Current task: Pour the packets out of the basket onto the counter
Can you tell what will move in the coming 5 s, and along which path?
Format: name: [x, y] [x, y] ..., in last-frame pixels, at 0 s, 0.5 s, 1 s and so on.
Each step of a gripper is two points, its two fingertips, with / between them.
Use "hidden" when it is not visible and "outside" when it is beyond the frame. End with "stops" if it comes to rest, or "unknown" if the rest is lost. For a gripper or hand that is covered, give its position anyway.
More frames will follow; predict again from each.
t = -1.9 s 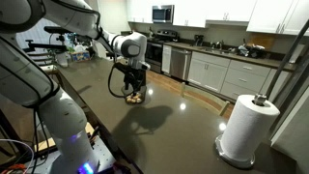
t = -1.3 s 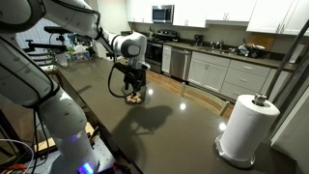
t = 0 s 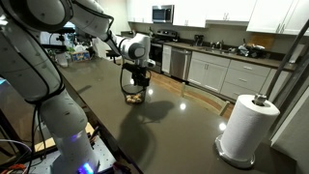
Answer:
black wire mesh basket: [134, 94] [134, 94] [134, 94] [134, 94] [136, 92] [144, 89] [155, 88] [163, 94] [164, 94] [162, 89] [160, 85]
small cream packet: [129, 100] [129, 100] [129, 100] [129, 99] [133, 98] [142, 97] [155, 97] [163, 105] [156, 108] [143, 108] [133, 108]
small cream packet: [133, 101] [133, 101] [133, 101] [133, 101] [137, 99] [146, 96] [158, 96] [166, 103] [161, 107] [151, 108] [143, 109]
small cream packet: [139, 100] [139, 100] [139, 100] [138, 99] [142, 97] [151, 93] [163, 91] [171, 99] [167, 102] [158, 102] [153, 102]
small cream packet: [135, 98] [135, 98] [135, 98] [135, 97] [138, 95] [148, 92] [159, 92] [168, 100] [161, 102] [147, 100] [137, 99]
small cream packet: [129, 97] [129, 97] [129, 97] [129, 97] [133, 96] [142, 94] [154, 94] [162, 101] [157, 100] [145, 94] [136, 90]
small cream packet: [139, 95] [139, 95] [139, 95] [138, 95] [141, 93] [150, 88] [160, 86] [170, 95] [169, 97] [162, 95] [156, 94]
gripper: [144, 91]/[136, 86] [148, 95]/[141, 90] [146, 99]/[141, 96] [143, 99]/[142, 98] [142, 94]/[142, 94] [151, 90]/[151, 90] [162, 86]/[162, 86] [167, 91]/[167, 91] [164, 89]/[164, 89] [157, 80]/[157, 80] [159, 76]/[159, 76]

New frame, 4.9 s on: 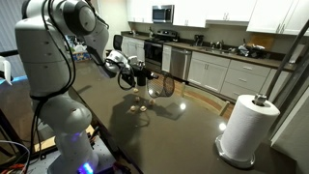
black wire mesh basket: [161, 85] [160, 86] [159, 87] [161, 87] [159, 86] [157, 86] [158, 85] [163, 84] [167, 90] [171, 93] [172, 96]
small cream packet: [157, 93] [152, 96] [148, 99] stops
gripper: [158, 77]/[158, 77] [160, 76]/[160, 76] [160, 85]/[160, 85] [162, 86]/[162, 86] [164, 87]/[164, 87] [163, 90]/[163, 90] [164, 90]/[164, 89] [169, 90]/[169, 89] [171, 97]/[171, 97] [175, 101]/[174, 101] [176, 106]/[176, 106]

